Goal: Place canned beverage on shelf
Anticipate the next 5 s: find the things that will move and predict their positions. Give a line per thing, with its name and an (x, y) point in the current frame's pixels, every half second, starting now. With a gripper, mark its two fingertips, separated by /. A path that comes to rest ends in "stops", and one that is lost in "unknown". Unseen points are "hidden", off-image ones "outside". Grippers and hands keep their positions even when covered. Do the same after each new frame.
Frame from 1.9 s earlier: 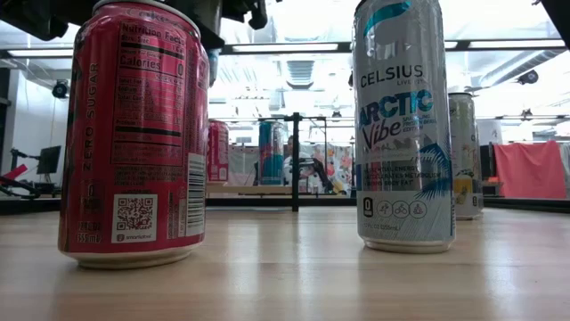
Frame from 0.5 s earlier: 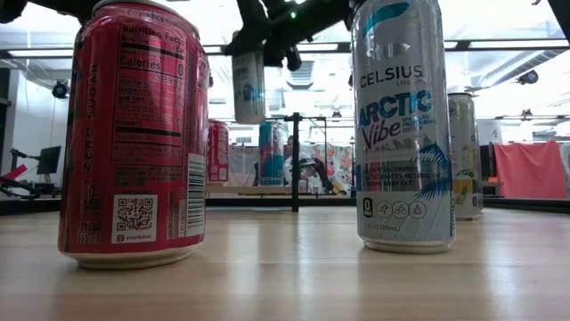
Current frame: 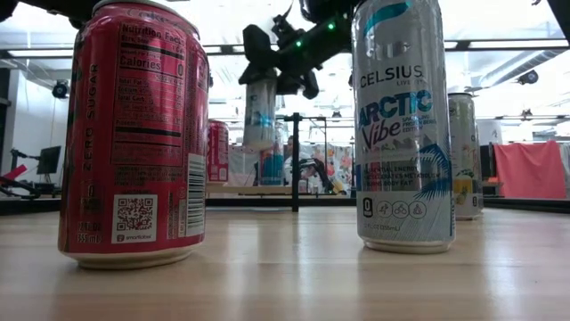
silver Celsius Arctic Vibe can: (260, 111) (254, 119) (256, 126) (253, 130) (250, 131) (247, 122) (228, 64) (219, 24) (220, 20) (217, 13) (215, 10)
robot's left gripper: (149, 25)/(164, 23) (149, 25)/(163, 26) (149, 25)/(163, 27) (149, 25)/(164, 27) (149, 25)/(164, 27) (149, 25)/(164, 27) outside (199, 7)/(196, 1) (212, 15)/(211, 11) (221, 19)/(218, 17) (233, 23)/(238, 20)
robot's right gripper: (241, 81)/(257, 90) (236, 91)/(254, 100) (238, 99)/(256, 107) (236, 102)/(255, 110) (230, 103)/(251, 109) (236, 102)/(256, 106) (204, 11)/(218, 25) outside outside outside outside

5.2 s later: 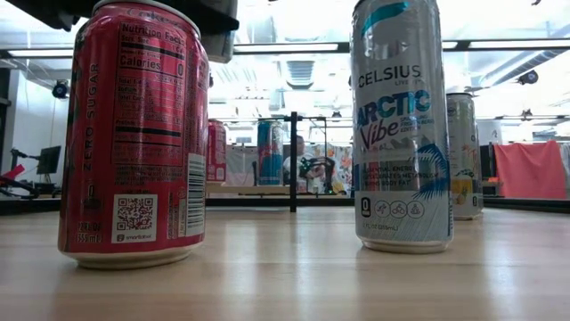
silver Celsius Arctic Vibe can: (215, 11) (213, 17) (209, 25) (207, 29) (208, 29) (225, 45) (242, 72) (239, 113) (238, 118) (237, 128) (233, 134)
robot's left gripper: (236, 25)/(241, 22) (234, 27)/(239, 26) (213, 46)/(223, 52) (211, 48)/(221, 55) (211, 48)/(221, 54) (209, 47)/(223, 58) (179, 32)/(195, 39) (151, 20)/(165, 15) (146, 15)/(158, 6) stops
robot's right gripper: outside outside outside outside outside/(213, 4) (207, 2)/(223, 9) (228, 43)/(241, 51) (225, 87)/(238, 91) (225, 89)/(238, 94) (227, 104)/(241, 107) (219, 104)/(233, 107)

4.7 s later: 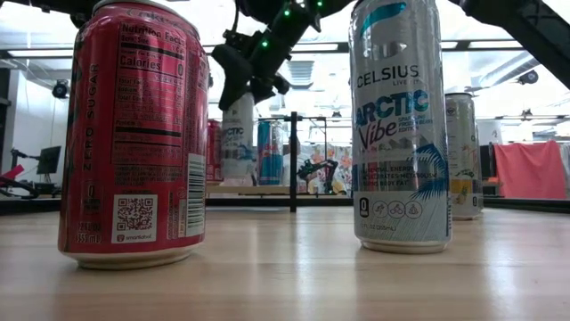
silver Celsius Arctic Vibe can: (237, 135) (231, 133) (232, 138) (233, 143) (235, 144) (235, 144) (237, 145) (239, 146) stops
robot's right gripper: (223, 105)/(237, 108) (219, 104)/(233, 106) (218, 108)/(235, 111) (221, 109)/(238, 110) (222, 78)/(237, 81) (250, 96)/(254, 98) (243, 117)/(243, 117) (241, 115)/(241, 115) (240, 114)/(240, 114) (235, 111)/(235, 111) (238, 107)/(238, 107)

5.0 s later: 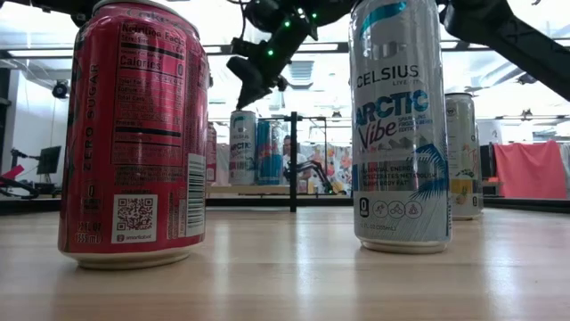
robot's left gripper: (147, 15)/(158, 8) (147, 15)/(158, 8) (147, 15)/(158, 8) (147, 15)/(158, 8) (147, 15)/(158, 8) (147, 15)/(158, 8) (147, 15)/(158, 8) (161, 9)/outside (189, 8)/outside outside outside
robot's right gripper: (238, 107)/(238, 107) (230, 114)/(230, 114) (231, 104)/(231, 104) (228, 106)/(228, 106) (236, 118)/(236, 118) (241, 119)/(241, 119) (237, 101)/(237, 101) (268, 24)/(268, 24) outside outside (309, 7)/(309, 7)

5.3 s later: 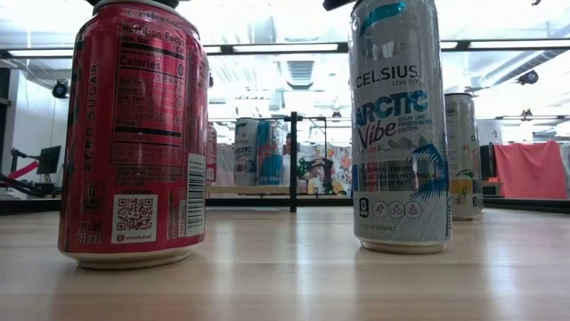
red Coke Zero Sugar can: (135, 134) (135, 134) (135, 134) (135, 134) (135, 134) (136, 133) (137, 130) (140, 117) (143, 102) (146, 114) (153, 133)
robot's left gripper: outside outside (188, 14)/outside (203, 41)/outside (208, 62)/outside (212, 103)/(155, 30) (208, 96)/(165, 39) (196, 30)/(187, 4) (150, 74)/(165, 69) (150, 100)/(170, 96) (149, 119)/(171, 118)
robot's right gripper: (326, 10)/(326, 10) (325, 12)/(325, 12) (326, 12)/(326, 12) (326, 13)/(326, 13) (335, 20)/(335, 20) (343, 23)/(342, 23) (342, 24)/(342, 24) (342, 22)/(342, 22) (326, 29)/(326, 29) (311, 53)/(311, 53) (305, 46)/(305, 46)

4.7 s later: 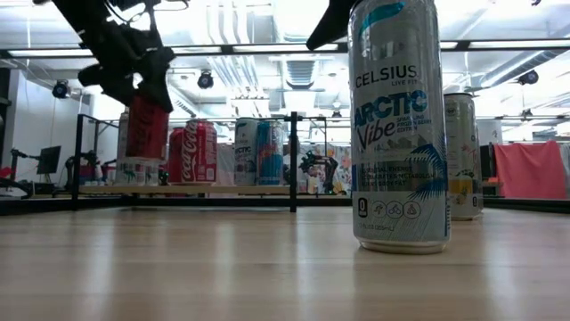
red Coke Zero Sugar can: (148, 126) (157, 138) (162, 149) (169, 151) (175, 152) stops
red Coca-Cola can with white lettering: (199, 152) (199, 152) (202, 152) (208, 152) (213, 152) stops
robot's left gripper: (149, 111)/(170, 108) (154, 124)/(175, 121) (159, 133)/(181, 131) (168, 138)/(191, 136) (169, 137)/(194, 135) (169, 138)/(194, 136) (168, 138)/(194, 136) (168, 114)/(194, 113) (171, 70)/(189, 62) (139, 107)/(145, 105) (143, 111)/(146, 111)
robot's right gripper: (307, 48)/(307, 48) (305, 46)/(305, 46) (294, 32)/(294, 32) (295, 34)/(295, 34) (296, 35)/(296, 35) (296, 35)/(296, 35) (297, 35)/(297, 35) (297, 35)/(297, 35) (297, 36)/(297, 36) (298, 40)/(298, 40) (295, 36)/(295, 36)

